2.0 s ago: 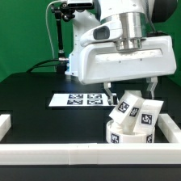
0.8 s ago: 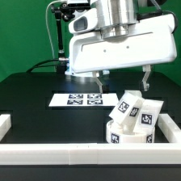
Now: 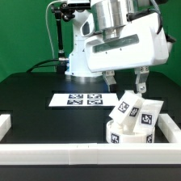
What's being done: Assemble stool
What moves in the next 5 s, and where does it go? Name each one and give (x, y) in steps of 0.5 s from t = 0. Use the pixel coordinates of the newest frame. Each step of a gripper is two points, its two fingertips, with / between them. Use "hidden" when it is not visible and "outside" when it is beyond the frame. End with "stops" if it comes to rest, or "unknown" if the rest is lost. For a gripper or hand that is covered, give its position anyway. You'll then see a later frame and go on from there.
round white stool seat: (130, 133) (130, 133) (130, 133) (131, 134) (126, 135) (122, 136) (112, 137) (112, 137) (109, 137) stops
white tagged stool leg: (126, 111) (126, 111) (125, 110) (124, 110) (119, 110) (113, 111) (102, 111) (102, 111) (98, 112) (98, 113) (102, 114)
white tagged stool leg: (147, 118) (147, 118) (147, 118) (149, 118) (145, 119) (141, 119) (130, 120) (130, 120) (126, 121) stops
white tagged stool leg: (132, 110) (132, 110) (132, 110) (132, 110) (127, 111) (122, 112) (112, 112) stops
gripper: (117, 93)/(138, 93) (118, 97)/(140, 98) (118, 100)/(139, 101) (122, 100)/(134, 100) (111, 102)/(122, 101) (110, 102)/(121, 101) (98, 102)/(107, 101) (98, 102)/(106, 101) (94, 102)/(97, 101) (98, 101)/(96, 102) (99, 101)/(96, 102)

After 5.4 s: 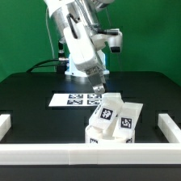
white tagged stool leg: (112, 113) (112, 113) (112, 113) (112, 113) (112, 113) (112, 113) (112, 113) (112, 113) (112, 113) (110, 113) (109, 113)
gripper: (104, 94)/(101, 94) (101, 96)/(111, 93) (100, 96)/(123, 91) (97, 97)/(128, 90) (98, 92)/(132, 86) (98, 94)/(126, 89) (106, 99)/(123, 94) (114, 101)/(118, 96) (116, 102)/(110, 97) (112, 102)/(107, 98) (110, 102)/(108, 99)

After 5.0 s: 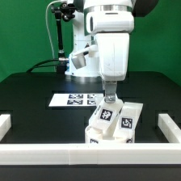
round white stool seat: (110, 138) (112, 137) (115, 136) (118, 136) (124, 137) (129, 138) (138, 138) (147, 138) stops
white tagged stool leg: (105, 115) (105, 115) (106, 115) (107, 115) (108, 115) (110, 114) (118, 114) (128, 113) stops
white tagged stool leg: (127, 122) (128, 122) (128, 122) (130, 122) (133, 123) (136, 125) (144, 126) (153, 126) stops
white tagged stool leg: (109, 113) (111, 113) (116, 112) (122, 112) (130, 112) (138, 113) (149, 113) (158, 114) stops
gripper: (110, 102)/(108, 99) (108, 102)/(109, 99) (104, 101)/(112, 98) (102, 101)/(115, 98) (94, 100)/(111, 99) (93, 101)/(111, 99) (111, 100)/(128, 98) (120, 100)/(137, 98) (118, 100)/(134, 98) (117, 100)/(129, 98) (135, 98)/(142, 97)

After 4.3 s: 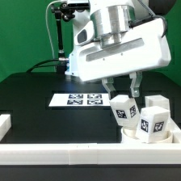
gripper: (117, 100)/(131, 98) (126, 98)/(136, 97) (141, 100)/(146, 99) (141, 99)/(145, 99) (141, 87)/(149, 83) (128, 90)/(154, 84) (121, 91)/(154, 85) (118, 91)/(147, 86) (119, 92)/(141, 87) (126, 95)/(135, 91) (134, 100)/(127, 96)

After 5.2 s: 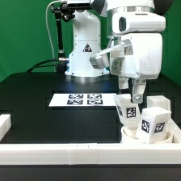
round white stool seat: (147, 138) (147, 138) (147, 138) (147, 138) (147, 138) (147, 138) (147, 138) (146, 137) (144, 138) (143, 138) (142, 138)
white tagged stool leg: (128, 113) (128, 113) (129, 113) (131, 113) (132, 113) (133, 112) (134, 111) (137, 111) (143, 111) (149, 111) (150, 111)
white tagged stool leg: (154, 126) (154, 126) (155, 126) (155, 126) (156, 126) (153, 127) (149, 126) (141, 124) (134, 123) (126, 121) (125, 120)
white tagged stool leg: (158, 114) (158, 114) (158, 114) (158, 114) (158, 114) (161, 114) (163, 116) (163, 119) (162, 121) (160, 123) (160, 124)
gripper: (136, 102)/(125, 98) (135, 104)/(126, 100) (131, 103)/(127, 101) (129, 104)/(133, 101) (129, 103)/(141, 101) (127, 102)/(143, 101) (126, 102)/(143, 101) (135, 99)/(150, 100) (141, 99)/(151, 100) (146, 98)/(153, 100) (145, 93)/(164, 94)

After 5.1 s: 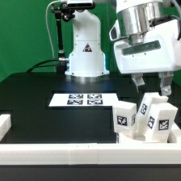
gripper: (145, 93)/(164, 95) (141, 95)/(170, 93) (138, 96)/(171, 92) (139, 95)/(169, 90) (143, 94)/(165, 88) (143, 95)/(157, 90) (154, 96)/(151, 93) (161, 101)/(146, 97) (157, 102)/(146, 99) (155, 101)/(147, 99) (154, 101)/(149, 99)

